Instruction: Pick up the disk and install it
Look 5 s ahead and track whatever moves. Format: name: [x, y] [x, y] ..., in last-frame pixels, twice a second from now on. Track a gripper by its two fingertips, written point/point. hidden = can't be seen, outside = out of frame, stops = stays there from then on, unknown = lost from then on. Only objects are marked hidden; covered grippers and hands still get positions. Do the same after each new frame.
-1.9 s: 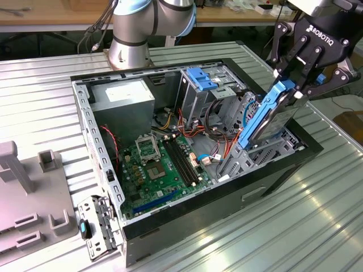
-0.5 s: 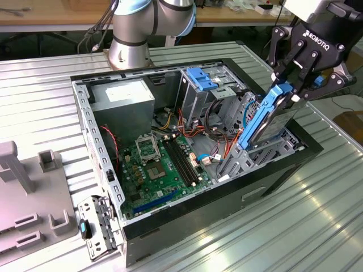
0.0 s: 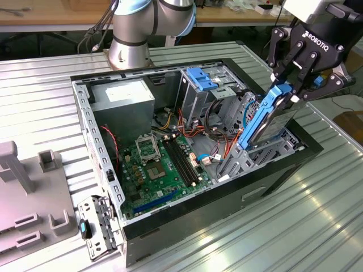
hard disk in blue caddy: [278, 114] [279, 114] [279, 113] [280, 113] [279, 114] [278, 114] [277, 116] [276, 117] [275, 118] [274, 120] [273, 121]
gripper: [274, 94]/[285, 105] [274, 93]/[285, 104] [275, 93]/[286, 103] [276, 93]/[286, 103] [275, 93]/[286, 104] [274, 94]/[285, 105] [274, 96]/[284, 107] [273, 97]/[283, 108] [272, 99]/[282, 109] [271, 100]/[281, 111] [270, 101]/[280, 112]

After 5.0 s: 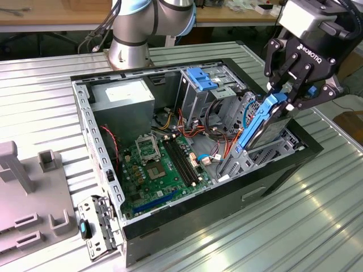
hard disk in blue caddy: [273, 121] [272, 122] [271, 123] [271, 124] [270, 126] [269, 127] [268, 128] [267, 129] [267, 130] stops
gripper: [270, 101]/[280, 112] [269, 102]/[279, 113] [268, 104]/[278, 114] [268, 105]/[277, 116] [267, 106]/[276, 117] [266, 108]/[276, 118] [266, 108]/[275, 119] [265, 110]/[274, 120] [264, 111]/[273, 121] stops

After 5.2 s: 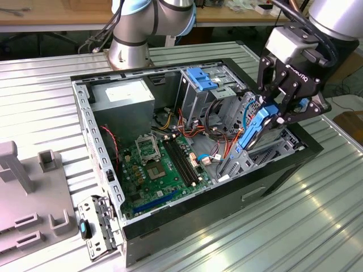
hard disk in blue caddy: [265, 132] [265, 133] [264, 135] [263, 136] [262, 137] [261, 138] [260, 139] [259, 140] [259, 141] stops
gripper: [263, 113]/[272, 123] [262, 114]/[271, 125] [261, 115]/[270, 126] [260, 117]/[269, 127] [259, 118]/[268, 129] [258, 120]/[267, 130] [258, 121]/[266, 131] [257, 122]/[266, 132] [256, 123]/[265, 133] stops

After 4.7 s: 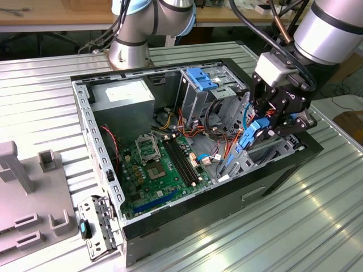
hard disk in blue caddy: [258, 143] [257, 144] [257, 144] [256, 145] [253, 148] [250, 152] [247, 156] stops
gripper: [256, 124]/[264, 134] [255, 125]/[263, 136] [254, 126]/[263, 136] [254, 127]/[262, 137] [254, 127]/[262, 137] [253, 126]/[263, 139] [255, 127]/[263, 137] [265, 130]/[266, 130] [271, 128]/[271, 128] stops

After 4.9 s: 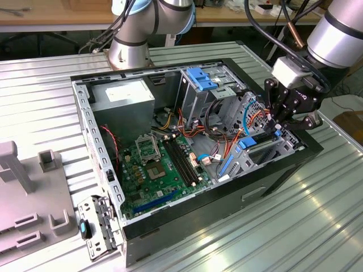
gripper: [271, 128]/[271, 128] [271, 128]/[271, 128] [272, 126]/[272, 126] [273, 124]/[274, 124] [273, 123]/[274, 123] [273, 123]/[273, 123] [273, 123]/[273, 123] [275, 121]/[275, 121] [276, 117]/[276, 118] [272, 112]/[272, 112] [266, 106]/[266, 106]

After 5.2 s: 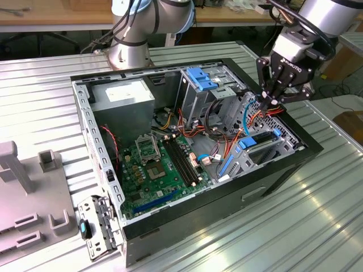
gripper: [264, 104]/[264, 104] [261, 102]/[262, 102] [261, 101]/[261, 101] [260, 100]/[260, 101] [260, 100]/[260, 100] [264, 99]/[264, 99] [269, 97]/[269, 97] [271, 97]/[271, 97] [271, 97]/[271, 97] [272, 97]/[272, 97] [269, 96]/[275, 97]

